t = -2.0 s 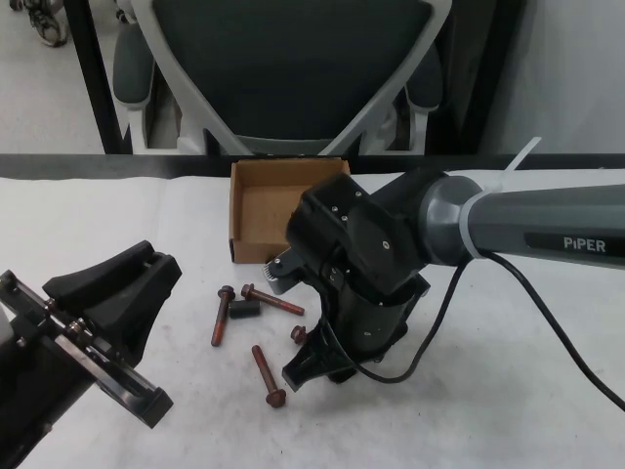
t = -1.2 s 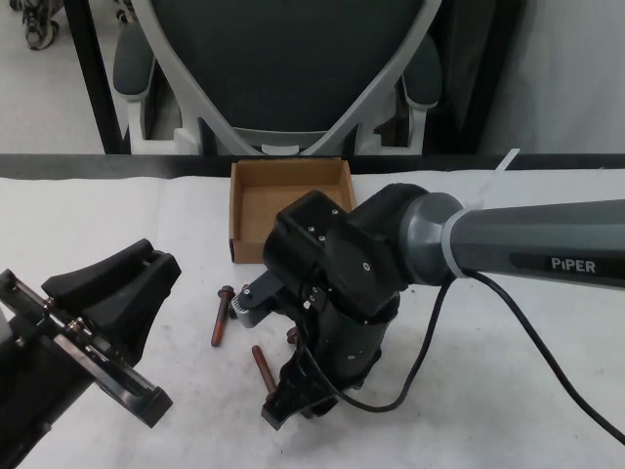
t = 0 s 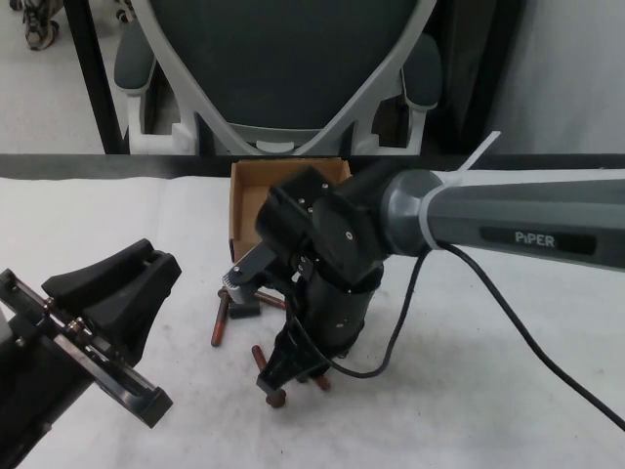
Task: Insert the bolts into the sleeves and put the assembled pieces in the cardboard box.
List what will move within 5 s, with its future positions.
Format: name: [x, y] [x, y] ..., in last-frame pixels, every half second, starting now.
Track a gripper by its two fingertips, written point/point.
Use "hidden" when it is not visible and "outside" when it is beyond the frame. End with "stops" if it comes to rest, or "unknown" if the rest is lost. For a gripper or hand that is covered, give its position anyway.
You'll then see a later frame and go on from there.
rusty flange bolt: [310, 361] [314, 347] [318, 333] [326, 327] [325, 333] [310, 340] [310, 338] [305, 315] [299, 301] [297, 306] [296, 307]
black sleeve: [153, 260] [172, 286] [191, 312] [215, 344] [242, 370] [263, 381] [282, 391] [286, 376] [288, 362] [299, 359] [309, 357]
left gripper: [147, 245]/[174, 263] [168, 270]/[191, 291] [190, 295]/[209, 320] [216, 325]/[233, 354] [244, 350]/[258, 381] [267, 359]/[279, 392] [286, 369]/[297, 404] [289, 354]/[300, 389] [290, 340]/[305, 374] [299, 337]/[318, 372] [308, 336]/[328, 371]
right gripper: [301, 379]/[329, 360] [304, 362]/[327, 343] [307, 345]/[325, 326] [314, 335]/[327, 315] [310, 343]/[323, 319] [294, 352]/[308, 325] [293, 350]/[308, 323] [288, 327]/[302, 301] [283, 313]/[296, 287] [279, 318]/[293, 291] [280, 319]/[294, 292]

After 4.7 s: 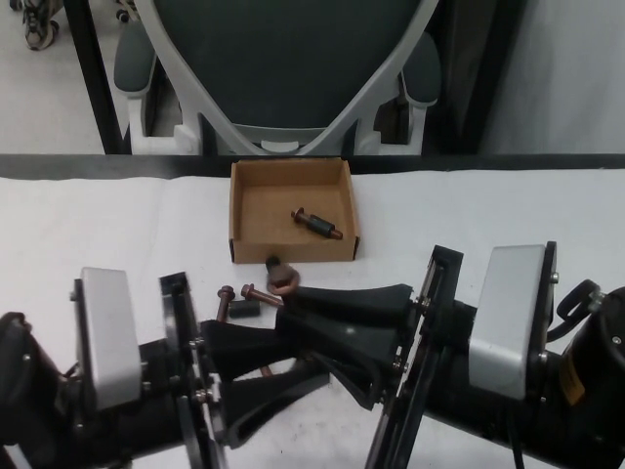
rusty flange bolt: [297, 309] [295, 305] [313, 309] [352, 334] [365, 373] [355, 413] [348, 446] [349, 444] [350, 444] [352, 439] [345, 423]
black sleeve: [307, 360] [311, 355] [274, 320] [246, 297] [244, 296] [245, 297] stops
left gripper: [306, 338]/[326, 374] [310, 335]/[330, 369] [272, 303]/[291, 331] [244, 281]/[262, 305] [243, 280]/[261, 304] [243, 281]/[262, 305] stops
right gripper: [278, 320]/[292, 294] [281, 318]/[295, 291] [299, 322]/[312, 298] [339, 346]/[352, 327] [357, 371]/[376, 370] [354, 389]/[384, 414] [350, 403]/[389, 448] [341, 403]/[381, 447] [328, 404]/[366, 445] [332, 418]/[356, 432] [329, 420]/[341, 407]

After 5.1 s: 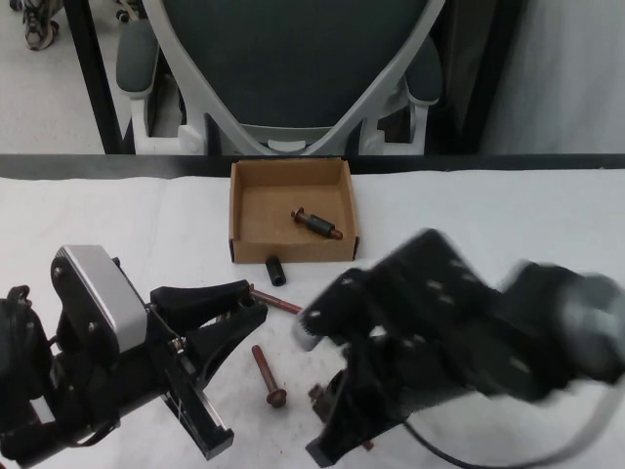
rusty flange bolt: [341, 418] [366, 332] [359, 298] [331, 297] [309, 296] [309, 294] [307, 295] [304, 298] [301, 301] [295, 298] [280, 281]
black sleeve: [247, 303] [262, 325] [278, 337] [295, 343] [308, 346] [305, 338] [301, 331] [296, 326] [291, 321] [290, 310] [280, 283]
left gripper: [245, 287]/[264, 312] [263, 306]/[278, 334] [280, 317]/[295, 347] [296, 323]/[312, 354] [309, 327]/[326, 358] [307, 319]/[323, 349] [303, 313]/[319, 343] [298, 308]/[314, 339] [294, 303]/[310, 335] [292, 289]/[308, 322] [279, 256]/[298, 284]
right gripper: [322, 414]/[335, 400] [350, 329]/[362, 310] [344, 295]/[356, 273] [316, 296]/[329, 271] [294, 296]/[307, 269] [295, 294]/[308, 267] [294, 295]/[308, 270] [293, 299]/[308, 275] [292, 303]/[308, 280] [293, 313]/[312, 289] [310, 360]/[338, 326]

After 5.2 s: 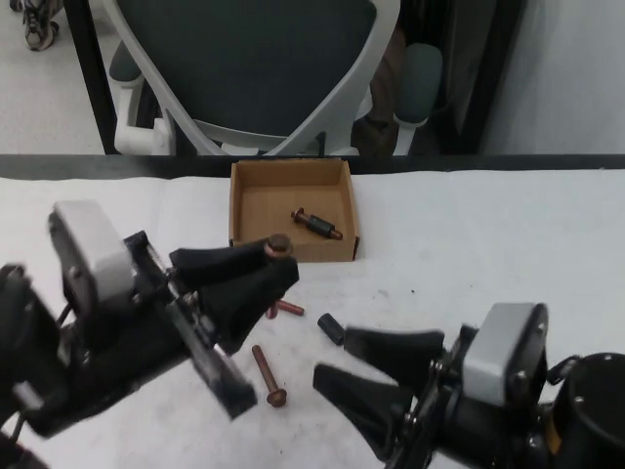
rusty flange bolt: [275, 275] [274, 241] [258, 195] [272, 172] [280, 175] [265, 192] [261, 203] [252, 211] [273, 219] [279, 221] [279, 221]
black sleeve: [276, 274] [275, 238] [258, 194] hidden hidden [264, 193] [259, 204] [252, 209] [273, 219] [279, 222] [279, 222]
left gripper: [275, 245]/[295, 272] [275, 217]/[294, 235] [254, 178]/[273, 193] [263, 160]/[284, 171] [270, 166]/[290, 176] [256, 187]/[275, 193] [250, 199]/[270, 205] [243, 199]/[264, 210] [238, 200]/[278, 204] [241, 179]/[280, 175] [218, 220]/[256, 218]
right gripper: [316, 376]/[347, 339] [328, 392]/[352, 362] [343, 359]/[356, 334] [373, 319]/[386, 294] [376, 302]/[397, 280] [347, 309]/[372, 289] [327, 340]/[354, 320] [320, 348]/[348, 329] [327, 343]/[345, 329] [331, 344]/[347, 330] [392, 372]/[407, 358]

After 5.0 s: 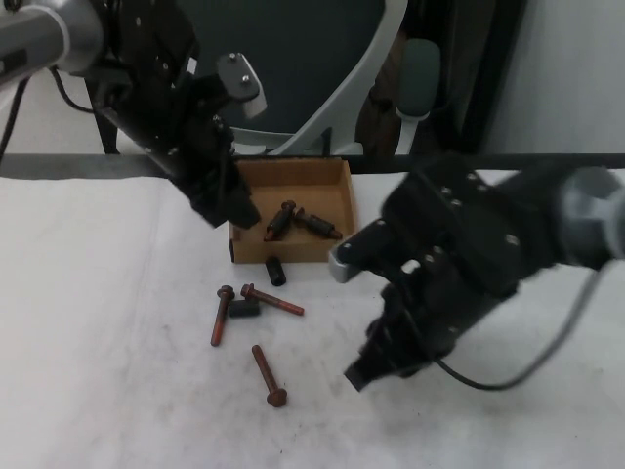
black sleeve: hidden [437, 364] [433, 371] [411, 403] [407, 422] [408, 424] [409, 424] [408, 430] [396, 452] [377, 459] [385, 460]
rusty flange bolt: [269, 377] [269, 377] [269, 377] [277, 372] [286, 368] [289, 367] [289, 367] [290, 367] [294, 358] [306, 324] [310, 321]
left gripper: [217, 223]/[254, 221] [241, 291]/[254, 255] [242, 360]/[272, 333] [234, 391]/[273, 365] [253, 377]/[290, 346] [271, 372]/[304, 342] [280, 382]/[312, 352] [284, 385]/[311, 359] [295, 366]/[306, 356] [305, 335]/[315, 322] [307, 336]/[318, 316]
right gripper: [396, 374]/[411, 360] [426, 384]/[440, 365] [422, 392]/[435, 371] [401, 425]/[414, 401] [397, 445]/[410, 419] [398, 447]/[411, 421] [399, 447]/[411, 421] [398, 454]/[410, 425] [389, 467]/[400, 446] [369, 467]/[381, 454] [378, 467]/[389, 455]

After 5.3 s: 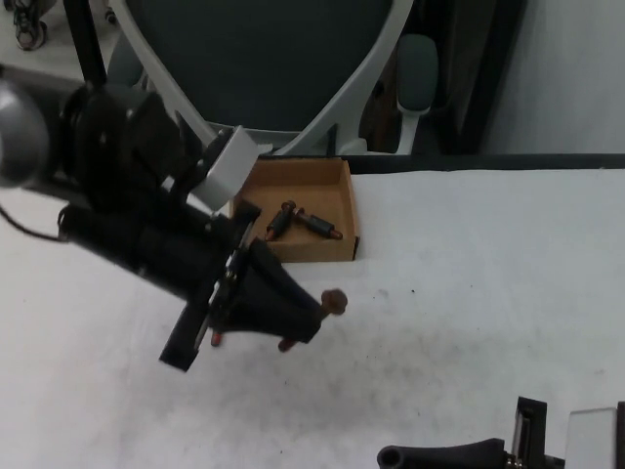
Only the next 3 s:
black sleeve: [391, 460] [344, 427] [322, 371] [318, 343] [318, 294] [316, 274] [310, 275]
rusty flange bolt: [312, 320] [316, 308] [298, 234] [300, 228] [301, 224] [300, 221] [299, 218]
left gripper: [308, 337]/[319, 313] [315, 322]/[323, 299] [306, 247]/[301, 225] [308, 240]/[302, 218] [310, 236]/[303, 214] [309, 231]/[302, 210] [307, 228]/[300, 208]
right gripper: [383, 467]/[394, 455] [335, 453]/[347, 420] [313, 394]/[324, 367] [309, 364]/[321, 339] [307, 315]/[320, 289] [304, 293]/[318, 269] [299, 296]/[313, 270]

